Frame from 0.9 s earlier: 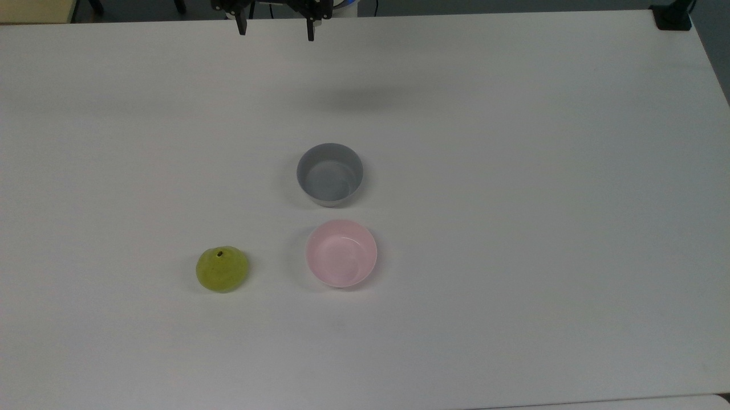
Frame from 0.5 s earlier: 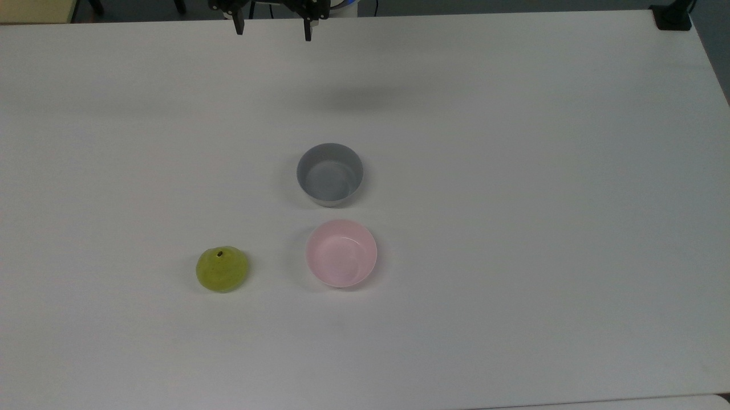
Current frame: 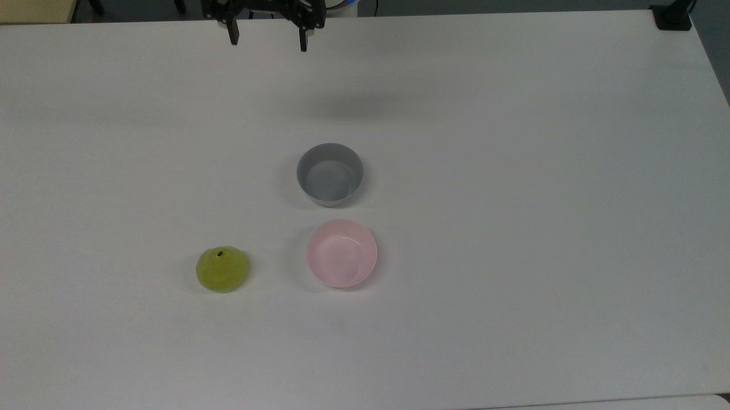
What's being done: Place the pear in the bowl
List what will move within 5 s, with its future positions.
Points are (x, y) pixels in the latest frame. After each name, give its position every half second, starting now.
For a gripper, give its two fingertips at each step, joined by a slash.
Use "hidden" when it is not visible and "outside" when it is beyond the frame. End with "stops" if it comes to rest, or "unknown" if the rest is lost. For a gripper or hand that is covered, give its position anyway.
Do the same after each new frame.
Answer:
green pear: (222, 269) (222, 269) (222, 269) (222, 269) (222, 269) (220, 270) (199, 263) (185, 228) (282, 215) (330, 223) (336, 237)
black robot gripper: (234, 44)/(303, 50) (199, 115)/(267, 126) (184, 188)/(249, 199) (187, 239)/(248, 249) (187, 255)/(246, 265) (189, 265)/(244, 274) (171, 259)/(226, 270) (155, 226)/(215, 238) (252, 215)/(312, 222) (302, 223)/(359, 229) (309, 237)/(363, 242)

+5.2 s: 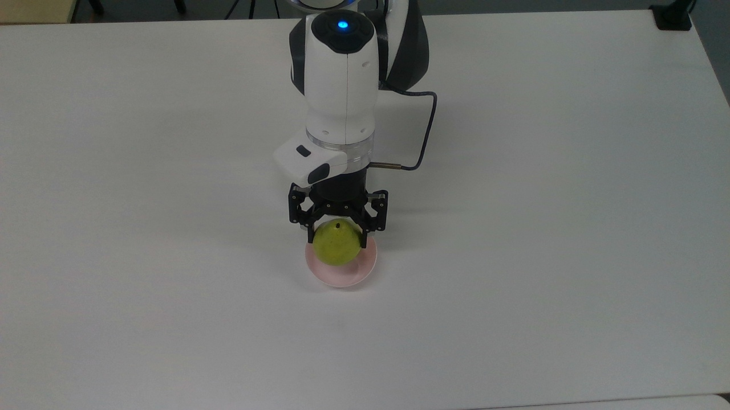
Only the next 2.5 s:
black robot gripper: (310, 243)/(364, 247) (317, 251)/(370, 254) (315, 252)/(369, 256) (307, 246)/(366, 251) (295, 212)/(357, 218) (275, 146)/(341, 156)

